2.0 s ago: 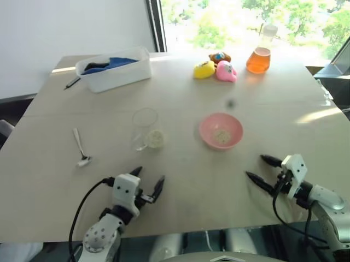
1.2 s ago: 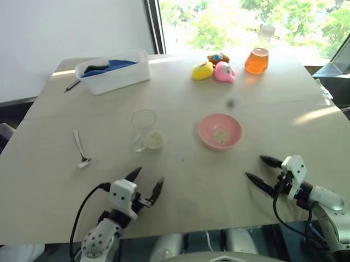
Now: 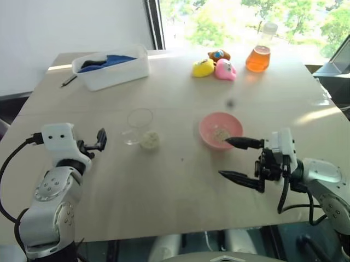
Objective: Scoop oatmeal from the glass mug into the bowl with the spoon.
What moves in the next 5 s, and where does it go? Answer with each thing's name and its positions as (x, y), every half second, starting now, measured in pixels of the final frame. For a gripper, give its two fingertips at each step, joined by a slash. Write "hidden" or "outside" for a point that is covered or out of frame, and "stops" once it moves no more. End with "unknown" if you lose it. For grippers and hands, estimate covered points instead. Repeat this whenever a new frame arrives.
metal spoon: hidden hidden (81, 150) (80, 150) (78, 163) (100, 189) (157, 171) (176, 163) (175, 162) stops
left gripper: (70, 129)/(103, 128) (65, 136)/(97, 135) (63, 144)/(92, 142) (76, 150)/(84, 147) (75, 163)/(79, 162) (100, 190)/(103, 190) (156, 168)/(159, 170) (176, 160)/(178, 163) (175, 159)/(177, 162) stops
right gripper: (218, 171)/(225, 140) (216, 169)/(224, 137) (214, 167)/(222, 135) (214, 167)/(220, 134) (214, 171)/(219, 136) (215, 176)/(219, 143) (209, 176)/(219, 154) (178, 149)/(189, 146) (178, 146)/(186, 144) (177, 144)/(183, 142) (177, 143)/(182, 141)

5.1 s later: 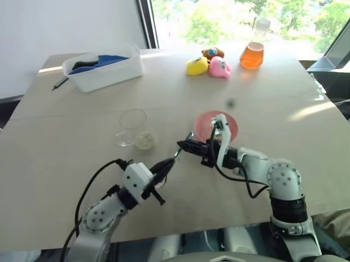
metal spoon: (173, 160) (178, 146) (197, 124) (200, 114) (201, 111) (199, 106) (186, 86) (174, 99) (169, 116) (168, 114) (182, 105)
clear glass mug: (137, 130) (137, 130) (137, 130) (137, 130) (137, 131) (136, 134) (143, 130) (157, 124) (160, 121) (161, 122) (165, 120)
left gripper: (172, 158)/(175, 160) (122, 151)/(144, 161) (101, 145)/(124, 148) (105, 138)/(124, 141) (110, 129)/(124, 133) (116, 124)/(120, 126) (124, 118)/(128, 121) (139, 112)/(143, 115) (142, 107)/(146, 111) (143, 107)/(147, 110) (148, 106)/(152, 109)
right gripper: (177, 143)/(182, 141) (189, 126)/(192, 125) (209, 104)/(213, 103) (212, 93)/(216, 92) (213, 90)/(217, 89) (211, 85)/(215, 84) (199, 61)/(203, 60) (181, 78)/(185, 76) (170, 99)/(173, 97) (173, 95)/(176, 94) (193, 85)/(197, 83)

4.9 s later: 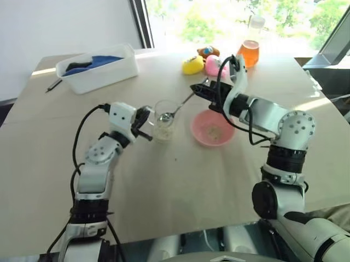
metal spoon: (179, 107) (194, 98) (198, 95) (206, 87) (216, 96) (224, 108) (215, 102) (184, 84) (176, 114) (175, 120) (176, 121)
clear glass mug: (164, 121) (173, 120) (175, 118) (176, 118) (170, 117) (162, 116) (165, 118) (166, 120) (168, 125) stops
left gripper: (146, 107)/(150, 110) (156, 103)/(160, 106) (158, 102)/(162, 105) (159, 102)/(163, 104) (153, 101)/(156, 104) (144, 101)/(148, 103) (146, 103)/(149, 105) (148, 106)/(151, 109) (150, 112)/(154, 115) (143, 124)/(151, 127) (132, 141)/(146, 146)
right gripper: (190, 86)/(194, 85) (207, 80)/(211, 78) (211, 77)/(214, 75) (221, 71)/(225, 70) (226, 79)/(230, 78) (227, 90)/(231, 88) (218, 86)/(221, 83) (191, 62)/(195, 61) (174, 83)/(184, 80) (188, 92)/(203, 88) (215, 119)/(230, 111)

